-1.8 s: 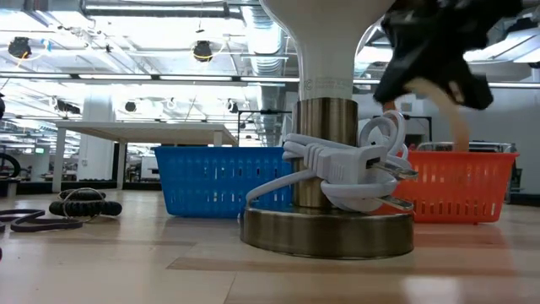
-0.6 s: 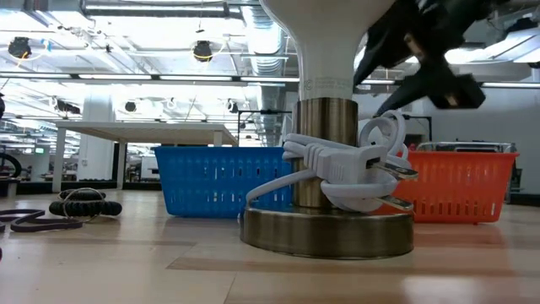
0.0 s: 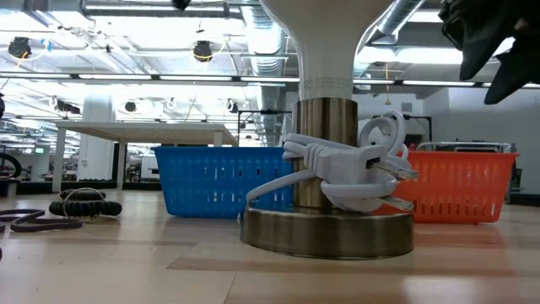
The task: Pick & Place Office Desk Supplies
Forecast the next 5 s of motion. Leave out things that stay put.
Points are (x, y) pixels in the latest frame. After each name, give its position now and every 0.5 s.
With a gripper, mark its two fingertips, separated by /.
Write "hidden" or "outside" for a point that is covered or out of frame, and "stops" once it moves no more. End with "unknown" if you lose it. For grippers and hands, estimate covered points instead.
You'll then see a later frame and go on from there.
dark rubber band: (35, 220) (35, 220) (35, 220) (35, 220) (35, 220) (35, 220) (27, 217) (42, 187) (167, 97) (226, 55) (268, 35)
robot's left gripper: outside (73, 6)/outside outside outside (43, 187)/outside (34, 224)/outside outside (28, 158)/(28, 158) (177, 51)/(177, 51) (227, 18)/(227, 18) outside
robot's right gripper: (464, 81)/(488, 102) (450, 66)/(476, 92) (429, 38)/(450, 65) (417, 16)/(432, 44) (412, 14)/(426, 42) (410, 12)/(423, 40) (407, 6)/(420, 35) (398, 1)/(408, 29) outside/(376, 14) outside outside

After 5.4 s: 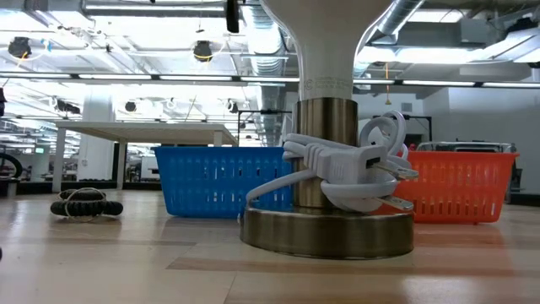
dark rubber band: (282, 34) (283, 34) hidden hidden hidden hidden (419, 86) (422, 106) (434, 126) (430, 142) hidden
robot's right gripper: outside outside/(286, 1) outside (303, 3)/(303, 3) (316, 8)/(316, 9) (351, 15)/(351, 15) (378, 48)/(378, 48) (405, 88)/(405, 88) (416, 115)/(416, 115) (409, 132)/(409, 132) (399, 145)/(408, 159)

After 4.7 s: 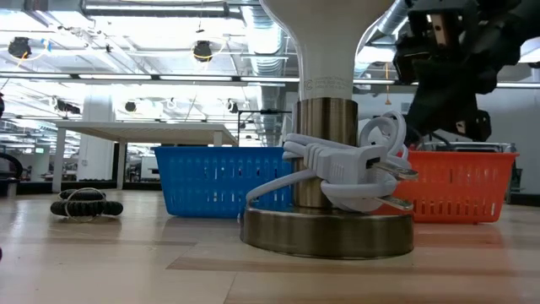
black coil wristband: (83, 195) (83, 195) (83, 195) (83, 195) (83, 195) (81, 195) (95, 181) (179, 121) (203, 112) (197, 122) hidden
robot's left gripper: outside outside (211, 9)/outside (81, 118)/(87, 107) (60, 170)/(76, 167) (61, 194)/(77, 193) (74, 196)/(76, 195) (174, 127)/(174, 126) (209, 122)/(209, 121) (210, 130)/(214, 118) (153, 111)/(150, 89)
robot's right gripper: (405, 136)/(406, 138) (393, 138)/(406, 158) (369, 100)/(381, 123) (356, 75)/(365, 97) (354, 70)/(362, 91) (354, 70)/(362, 91) (354, 70)/(363, 91) (355, 71)/(363, 92) (357, 68)/(365, 90) stops

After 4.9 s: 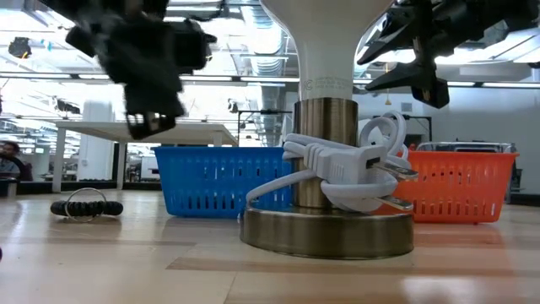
black coil wristband with key ring: (86, 208) (86, 208) (86, 208) (86, 208) (85, 210) (82, 203) (104, 164) (181, 123) (207, 127) hidden hidden
robot's left gripper: (178, 113)/(177, 94) (118, 110)/(111, 88) (96, 148)/(90, 135) (80, 189)/(67, 179) (83, 209)/(70, 201) (59, 207)/(58, 207) (79, 143)/(79, 143) (174, 105)/(174, 105) (187, 119)/(187, 119) (194, 122)/(192, 119) (175, 115)/(165, 104)

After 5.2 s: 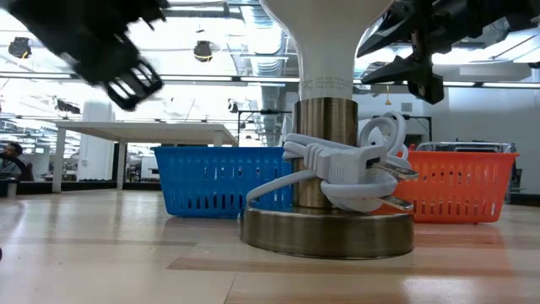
black coil wristband: (0, 253) (0, 253) (0, 253) (0, 253) (0, 253) (0, 253) (2, 258) (7, 263) (6, 258) (5, 241) (10, 134)
robot's left gripper: (88, 77)/(67, 57) outside outside outside outside outside outside outside outside outside outside
robot's right gripper: (357, 58)/(363, 81) (357, 58)/(363, 81) (358, 57)/(364, 80) (366, 67)/(371, 90) (378, 69)/(382, 92) (380, 68)/(384, 92) (380, 68)/(384, 91) (386, 65)/(390, 90) (386, 65)/(389, 90) (375, 63)/(380, 87) (363, 64)/(368, 86)

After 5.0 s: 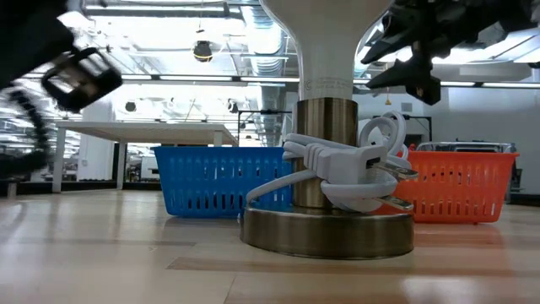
black coil wristband: hidden hidden hidden hidden hidden hidden hidden hidden (424, 88) (305, 83) (290, 112)
robot's left gripper: outside (178, 85)/(178, 85) (217, 142)/(216, 141) (218, 88)/(213, 80) (205, 54)/(202, 45) (206, 55)/(202, 46) (206, 55)/(203, 46) (206, 55)/(203, 46) (191, 69)/(187, 61) (179, 82)/(174, 75) (178, 82)/(174, 75)
robot's right gripper: (363, 64)/(368, 86) (356, 65)/(362, 85) (354, 63)/(360, 82) (370, 77)/(378, 97) outside outside outside outside (422, 78)/(422, 78) (303, 61)/(303, 61) (286, 91)/(286, 95)

